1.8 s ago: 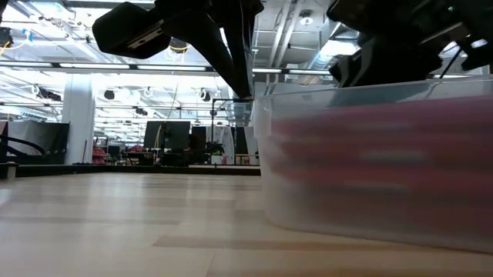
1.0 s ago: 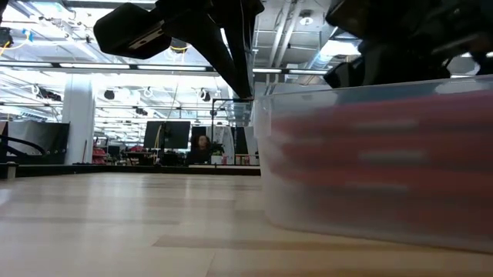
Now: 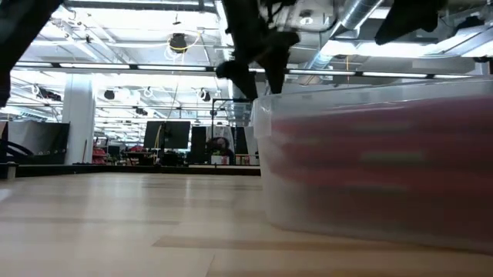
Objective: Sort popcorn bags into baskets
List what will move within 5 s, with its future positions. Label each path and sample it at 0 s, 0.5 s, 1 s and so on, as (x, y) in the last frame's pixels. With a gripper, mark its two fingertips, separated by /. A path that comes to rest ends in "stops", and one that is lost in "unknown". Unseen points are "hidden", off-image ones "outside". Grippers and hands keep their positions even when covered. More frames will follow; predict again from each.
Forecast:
robot's left gripper: (258, 105)/(277, 99) (254, 115)/(267, 105) (243, 118)/(254, 105) (240, 143)/(249, 127) (253, 161)/(263, 145) (251, 166)/(261, 154) (250, 168)/(259, 159) (252, 156)/(252, 156) (257, 164)/(257, 164) (235, 132)/(235, 132) (215, 107)/(215, 107)
robot's right gripper: (377, 40)/(379, 45) (358, 99)/(362, 101) (321, 151)/(325, 153) (302, 167)/(319, 174) (292, 170)/(309, 178) (290, 169)/(296, 173) (298, 151)/(299, 152) (309, 148)/(310, 148) (319, 147)/(320, 147) (283, 161)/(283, 162) (270, 174)/(270, 175)

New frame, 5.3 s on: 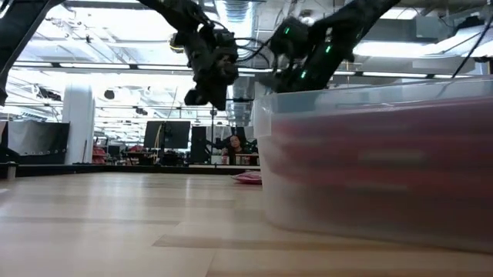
red popcorn bag: (267, 178) (267, 178) (259, 178) hidden hidden (302, 115) (298, 86) (296, 76) (291, 72) (286, 76) (271, 81)
robot's left gripper: (223, 109)/(223, 109) (230, 153)/(230, 153) (230, 171)/(230, 171) (223, 180)/(223, 180) (227, 152)/(227, 152) (226, 114)/(226, 114) (237, 99)/(243, 83) (246, 85)/(252, 63) (252, 78)/(258, 58) (257, 77)/(261, 57) (255, 81)/(260, 63)
robot's right gripper: (268, 138)/(270, 139) (275, 164)/(297, 171) (262, 178)/(286, 189) (258, 177)/(267, 182) (273, 159)/(274, 159) (311, 112)/(311, 112) (313, 71)/(313, 71) (317, 65)/(317, 65) (308, 61)/(308, 61) (301, 64)/(301, 64) (283, 73)/(283, 73)

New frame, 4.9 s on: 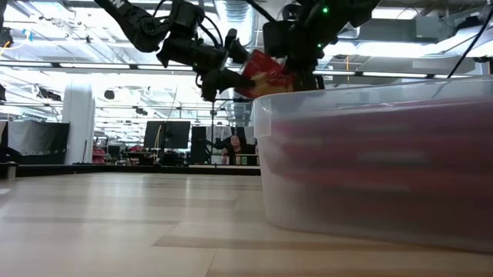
red popcorn bag: (272, 81) (270, 83) (273, 66) (277, 48) (289, 48) (313, 74) (331, 93) (337, 100) (346, 89) (360, 81) (366, 102)
robot's left gripper: (255, 80)/(260, 61) (253, 83)/(256, 76) (251, 78)/(251, 77) (244, 68)/(244, 67) (276, 40)/(276, 38) (307, 60)/(308, 58) (340, 96)/(341, 94) (334, 108)/(335, 106) (346, 88)/(347, 87) (359, 88)/(360, 87) (361, 111)/(370, 98)
robot's right gripper: (285, 71)/(285, 71) (279, 71)/(279, 70) (271, 65)/(278, 55) (307, 33)/(318, 47) outside outside outside outside stops

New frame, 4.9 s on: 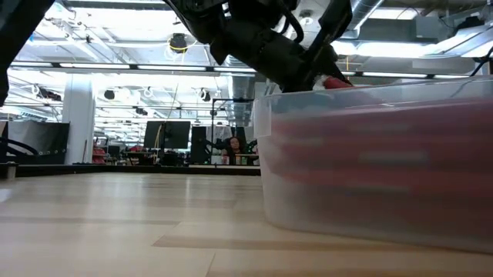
robot's left gripper: (363, 108)/(368, 100) (347, 114)/(374, 58) (320, 101)/(352, 31) (281, 67)/(309, 1) (208, 29)/outside (172, 35)/(186, 7) (168, 44)/(182, 24) (177, 66)/(185, 34) (143, 41)/outside outside outside
robot's right gripper: outside outside outside outside (310, 64)/(311, 65) (319, 135)/(321, 137) (338, 147)/(342, 149) (296, 51)/(298, 53) (286, 48)/(289, 52) (353, 57)/(358, 59) (393, 71)/(396, 72)

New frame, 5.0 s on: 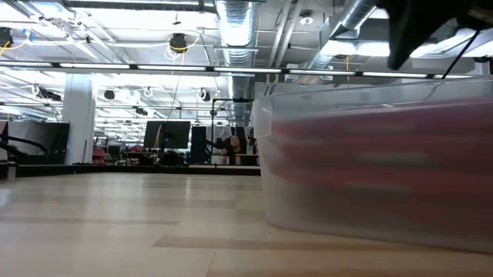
red popcorn bag: hidden hidden hidden hidden hidden hidden hidden hidden (224, 178) (217, 178) (214, 178)
robot's left gripper: outside outside outside outside (186, 50)/(194, 11) (182, 63)/(189, 25) (183, 62)/(189, 24) (179, 62)/(187, 30) (151, 57)/(160, 34) (150, 65)/(162, 44) (148, 94)/(161, 76)
robot's right gripper: (393, 71)/(396, 72) (352, 57)/(353, 57) (337, 74)/(341, 76) (379, 101)/(381, 100) (407, 167)/(409, 167) (343, 173)/(345, 173) (357, 153)/(358, 153) (333, 186)/(334, 186) (203, 150)/(205, 151) (208, 94)/(210, 96) (225, 72)/(229, 74)

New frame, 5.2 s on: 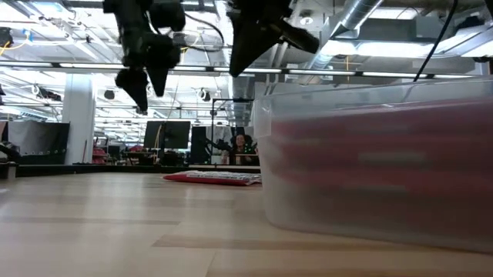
red popcorn bag: (214, 178) (214, 178) (214, 178) (214, 178) (212, 177) (210, 176) (208, 171) (203, 158) (200, 124) (224, 62) (279, 83)
robot's left gripper: (148, 108)/(161, 94) (178, 131)/(191, 103) (159, 164)/(176, 134) (169, 165)/(186, 135) (168, 164)/(186, 135) (173, 177)/(193, 149) (182, 187)/(202, 159) (186, 185)/(189, 183) (192, 119)/(192, 119) (195, 28)/(195, 28) (262, 84)/(262, 84)
robot's right gripper: (232, 73)/(233, 74) (230, 112)/(231, 112) (250, 165)/(251, 166) (259, 169)/(260, 170) (246, 180)/(247, 180) (252, 186)/(253, 186) (251, 186)/(252, 186) (246, 182)/(247, 183) (304, 54)/(304, 55) (386, 30)/(388, 32) (414, 23)/(417, 25)

